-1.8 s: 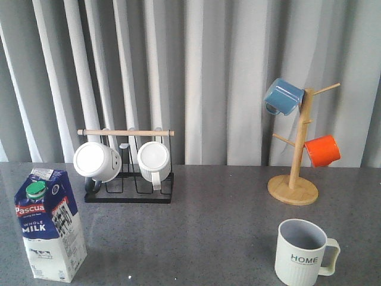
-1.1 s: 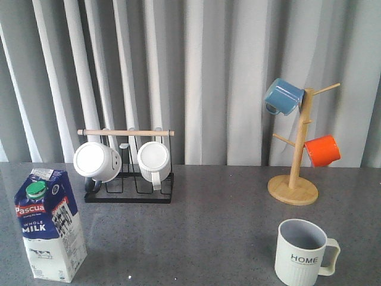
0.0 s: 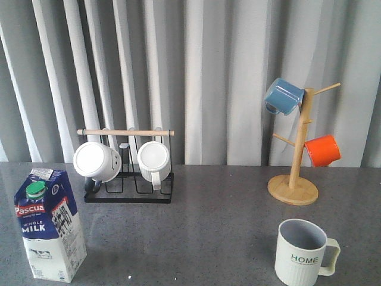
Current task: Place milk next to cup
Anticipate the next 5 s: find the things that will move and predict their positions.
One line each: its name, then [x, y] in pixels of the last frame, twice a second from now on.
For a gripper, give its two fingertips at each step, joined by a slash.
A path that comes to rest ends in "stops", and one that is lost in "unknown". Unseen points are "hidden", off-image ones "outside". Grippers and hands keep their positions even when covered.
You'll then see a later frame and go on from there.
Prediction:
white HOME mug: [306, 253] [306, 253] [306, 253] [306, 253] [306, 253] [306, 253] [299, 252] [265, 247] [234, 244] [213, 246] [193, 248]
robot's left gripper: outside outside outside/[24, 201] stops
robot's right gripper: outside outside [353, 272]/outside [361, 277]/outside [351, 277]/outside [342, 273]/[375, 273] [338, 261]/[368, 261] [330, 244]/[334, 244] [240, 226]/[242, 225] [209, 242]/[216, 240] [226, 252]/[240, 246]

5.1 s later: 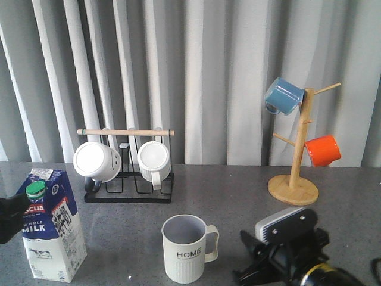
blue and white milk carton: [51, 225] [51, 225] [51, 225] [51, 225] [51, 225] [51, 225] [49, 220] [79, 221] [108, 222] [132, 223] [132, 223]
robot's left gripper: outside/[24, 201] outside/[24, 201] outside/[24, 201] outside/[24, 197] [4, 173]/[45, 169] [38, 207]/[65, 203] [42, 201]/[59, 199] [49, 180]/[69, 176] [119, 190]/[138, 188] [122, 205]/[140, 202] [122, 205]/[140, 202]
robot's right gripper: [241, 239]/[255, 233] [375, 155]/[378, 155] outside stops

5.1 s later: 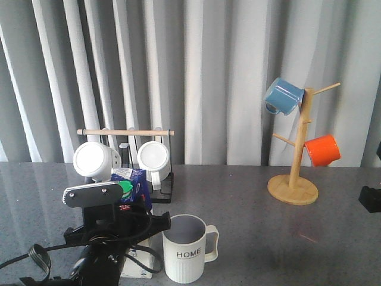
robot's left gripper: [121, 205]/[140, 202] [119, 207]/[146, 203] [104, 147]/[134, 148] [90, 107]/[90, 107] [160, 173]/[160, 173] outside outside outside stops

